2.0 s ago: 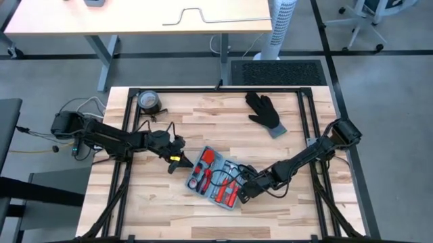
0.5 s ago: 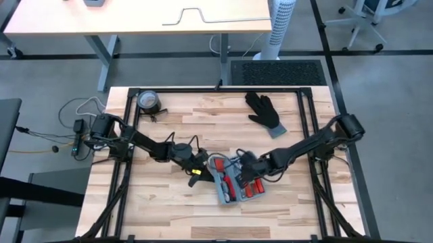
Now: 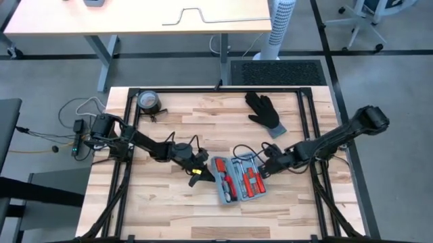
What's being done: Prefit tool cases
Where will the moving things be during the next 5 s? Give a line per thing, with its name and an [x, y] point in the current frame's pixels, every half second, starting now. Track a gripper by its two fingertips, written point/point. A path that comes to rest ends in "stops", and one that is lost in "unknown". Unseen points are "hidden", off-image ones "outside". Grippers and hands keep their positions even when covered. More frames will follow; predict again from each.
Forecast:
blue-gray plastic tool case: [239, 178] [241, 179] [243, 180] [242, 180] [240, 180] [234, 181] [228, 177] [227, 176] [225, 175] [224, 174] [223, 173]
left gripper: [216, 180]/[216, 182] [226, 181]/[224, 183] [232, 182]/[231, 184] [228, 181]/[227, 182] [217, 181]/[216, 182] [222, 172]/[220, 174] [218, 158]/[217, 160] [217, 175]/[216, 177] [215, 176]/[213, 178] [212, 171]/[210, 173] [205, 167]/[204, 169]
right gripper: [258, 169]/[258, 170] [256, 172]/[256, 174] [256, 174]/[256, 176] [262, 170]/[263, 172] [257, 179]/[258, 181] [245, 191]/[246, 193] [235, 194]/[235, 195] [238, 178]/[238, 179] [239, 177]/[239, 178] [238, 180]/[239, 181] [219, 170]/[220, 171]

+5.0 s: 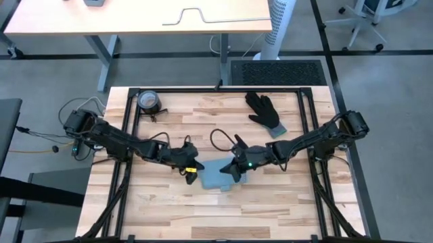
left gripper: [205, 167]/[204, 169] [205, 169]/[204, 171] [190, 155]/[189, 156] [175, 140]/[175, 142] [160, 134]/[160, 135] [158, 135]/[158, 136] [165, 142]/[165, 143] [169, 147]/[169, 149] [169, 142]/[169, 143] [170, 136]/[170, 137] [170, 136]/[170, 137]
right gripper: [219, 170]/[220, 171] [222, 177]/[223, 178] [233, 152]/[233, 154] [244, 128]/[244, 129] [260, 124]/[260, 125] [273, 121]/[273, 122] [271, 130]/[270, 131] [269, 135]/[269, 137] [269, 131]/[269, 132] [269, 126]/[268, 128] [268, 127]/[268, 128]

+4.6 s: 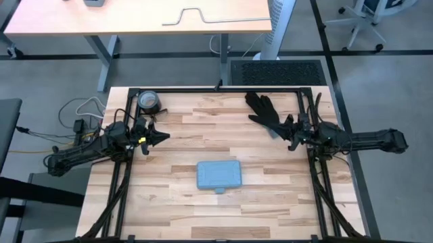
right gripper: [269, 126]/[268, 127] [268, 127]/[267, 128] [268, 128]/[267, 129] [267, 130]/[267, 132] [267, 133]/[267, 134] stops

